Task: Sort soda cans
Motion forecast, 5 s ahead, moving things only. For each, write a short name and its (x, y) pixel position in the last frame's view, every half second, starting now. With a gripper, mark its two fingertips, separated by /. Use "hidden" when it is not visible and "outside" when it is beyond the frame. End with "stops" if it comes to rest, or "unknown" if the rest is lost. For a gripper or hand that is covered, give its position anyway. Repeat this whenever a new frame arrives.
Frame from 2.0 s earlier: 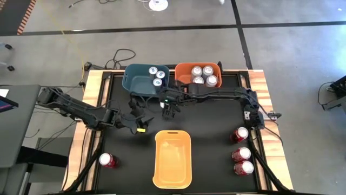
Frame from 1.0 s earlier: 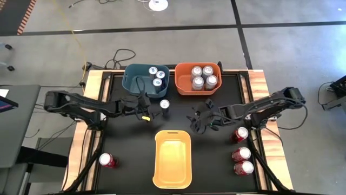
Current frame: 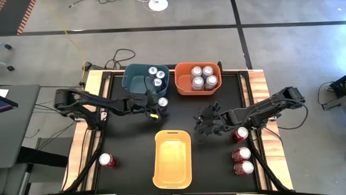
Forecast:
slim dark soda can: (163, 107) (153, 93) (145, 83) (148, 84) (151, 85) stops
left gripper: (162, 118)/(167, 108) (154, 105)/(157, 95) (148, 94)/(150, 84) (151, 95)/(153, 85) (154, 95)/(155, 87) (146, 101)/(150, 91) (139, 107)/(145, 96) (134, 109)/(137, 101) (136, 106)/(131, 105) (139, 106)/(134, 105) (139, 105)/(133, 104)
right gripper: (194, 118)/(200, 109) (195, 115)/(201, 109) (196, 113)/(201, 109) (196, 114)/(201, 110) (197, 115)/(201, 111) (193, 114)/(199, 108) (190, 113)/(197, 106) stops

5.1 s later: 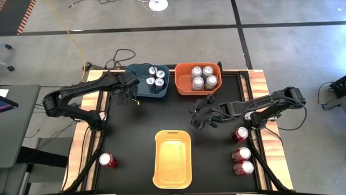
left gripper: (138, 105)/(132, 104) (138, 106)/(132, 106) (139, 114)/(134, 113) (142, 119)/(138, 118) (138, 107)/(135, 107) (133, 87)/(130, 88) (141, 80)/(137, 82) (142, 80)/(138, 81) (140, 74)/(136, 77) (140, 74)/(136, 77) (143, 75)/(138, 79)
right gripper: (189, 112)/(196, 104) (189, 112)/(196, 104) (188, 112)/(196, 104) (187, 112)/(194, 104) (183, 109)/(188, 101) (178, 105)/(181, 99) (176, 111)/(183, 103) (179, 112)/(185, 106) stops

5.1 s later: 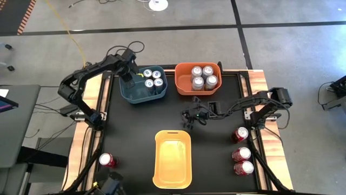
slim dark soda can: (150, 88) (150, 88) (150, 88) (150, 88) (150, 88) (154, 91) (158, 93) stops
slim dark soda can: (148, 79) (148, 79) (148, 79) (148, 79) (148, 79) (149, 83) (150, 87) (149, 89) stops
teal plastic bin: (143, 84) (143, 84) (143, 85) (143, 85) (143, 85) (146, 90) (150, 94) stops
left gripper: (143, 76)/(138, 80) (140, 81)/(137, 83) (141, 80)/(138, 83) (142, 77)/(138, 80) (141, 75)/(136, 79) (142, 89)/(138, 90) (143, 102)/(141, 101) (142, 105)/(140, 105) (139, 108)/(137, 106) (133, 119)/(133, 114) (132, 136)/(135, 127)
right gripper: (181, 113)/(187, 106) (180, 113)/(187, 106) (180, 113)/(187, 106) (180, 113)/(187, 106) (180, 113)/(187, 106) (178, 105)/(183, 99) (177, 97)/(180, 92) (171, 95)/(173, 90) (169, 95)/(172, 89) (173, 101)/(178, 94) (179, 113)/(189, 107)

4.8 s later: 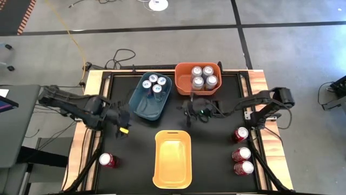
slim dark soda can: (158, 94) (158, 94) (158, 94) (158, 92) (160, 87) (163, 82) stops
slim dark soda can: (148, 89) (148, 89) (148, 89) (148, 88) (151, 83) (152, 80) stops
slim dark soda can: (154, 84) (154, 84) (154, 84) (155, 82) (157, 78) (158, 74) stops
slim dark soda can: (162, 86) (162, 86) (162, 86) (163, 85) (165, 81) (167, 75) stops
teal plastic bin: (150, 96) (150, 96) (150, 96) (151, 94) (153, 90) (156, 87) stops
left gripper: (129, 133)/(131, 125) (137, 141)/(141, 129) (140, 143)/(144, 133) (145, 140)/(148, 132) (152, 134)/(155, 126) (158, 129)/(161, 122) (157, 128)/(160, 121) (154, 128)/(157, 120) (151, 128)/(155, 119) (151, 128)/(154, 118) (148, 129)/(152, 117)
right gripper: (177, 108)/(184, 102) (182, 121)/(197, 114) (186, 118)/(200, 114) (187, 116)/(201, 114) (195, 116)/(204, 111) (204, 116)/(207, 107) (202, 121)/(208, 108) (201, 123)/(208, 108) (201, 118)/(207, 105) (203, 103)/(206, 95) (206, 89)/(208, 84)

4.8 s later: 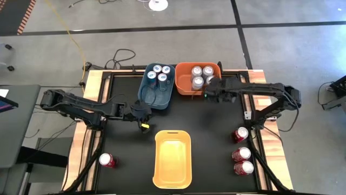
orange plastic bin: (198, 79) (198, 79) (198, 79) (198, 79) (198, 79) (198, 80) (197, 85) (198, 96) (201, 103) (203, 106) (203, 107)
silver soda can: (196, 75) (196, 75) (196, 75) (196, 75) (196, 75) (196, 77) (194, 81) (194, 93) (196, 100) (197, 105) (198, 106)
silver soda can: (207, 75) (207, 75) (207, 75) (207, 75) (207, 75) (207, 76) (205, 79) (203, 86) (202, 92) (203, 95) (203, 96)
silver soda can: (198, 84) (198, 84) (198, 84) (198, 84) hidden (198, 86) (198, 91) (202, 100) (206, 106) (208, 110) (208, 111)
silver soda can: (211, 83) (211, 83) (211, 83) (211, 83) (211, 84) (211, 85) (210, 88) (211, 93) (213, 97) stops
left gripper: (149, 128)/(153, 117) (145, 129)/(151, 116) (145, 128)/(149, 115) stops
right gripper: (205, 94)/(207, 89) (208, 82)/(210, 76) (196, 90)/(198, 84) (184, 97)/(186, 92) (182, 94)/(184, 89) (182, 96)/(184, 91) (182, 103)/(184, 99) (192, 115)/(192, 111) (201, 122)/(200, 118) (207, 125)/(205, 122) (214, 123)/(211, 119)

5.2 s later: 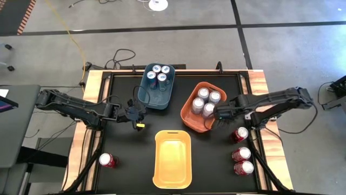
slim dark soda can: (162, 82) (162, 82) (162, 82) (162, 82) (161, 82) (155, 82) (150, 82) stops
slim dark soda can: (152, 80) (152, 80) (152, 80) (152, 80) (151, 80) (145, 81) (139, 81) stops
slim dark soda can: (157, 74) (157, 74) (157, 74) (157, 74) (156, 74) (150, 74) (144, 75) stops
slim dark soda can: (166, 75) (166, 75) (166, 75) (166, 75) (165, 75) (158, 75) (152, 75) stops
teal plastic bin: (157, 87) (157, 87) (157, 87) (157, 87) (155, 87) (149, 87) (144, 87) stops
orange plastic bin: (203, 107) (203, 107) (199, 103) (194, 96) (188, 89) (180, 85) (175, 85) stops
silver soda can: (198, 106) (198, 106) (194, 101) (189, 95) (183, 89) (175, 87) (170, 87) stops
silver soda can: (203, 96) (203, 96) (200, 92) (194, 85) (184, 79) (176, 76) (169, 76) stops
silver soda can: (208, 111) (208, 111) (204, 107) (200, 99) (193, 90) (186, 87) (181, 86) stops
silver soda can: (214, 100) (214, 100) (211, 96) (205, 88) (195, 79) (186, 76) (180, 75) stops
left gripper: (145, 127)/(147, 114) (144, 129)/(148, 117) (144, 130)/(149, 119) (144, 131)/(149, 119) (144, 131)/(150, 119) (144, 131)/(150, 119) (144, 131)/(150, 119) (132, 132)/(140, 122) (128, 139)/(135, 135) (120, 148)/(127, 144) (112, 157)/(120, 154)
right gripper: (216, 120)/(215, 116) (215, 121)/(213, 117) (211, 115)/(210, 111) (207, 106)/(206, 102) (201, 97)/(200, 92) (193, 91)/(192, 86) (190, 88)/(190, 83) (205, 103)/(204, 95) (205, 126)/(220, 111) (200, 127)/(212, 114) (195, 128)/(204, 116)

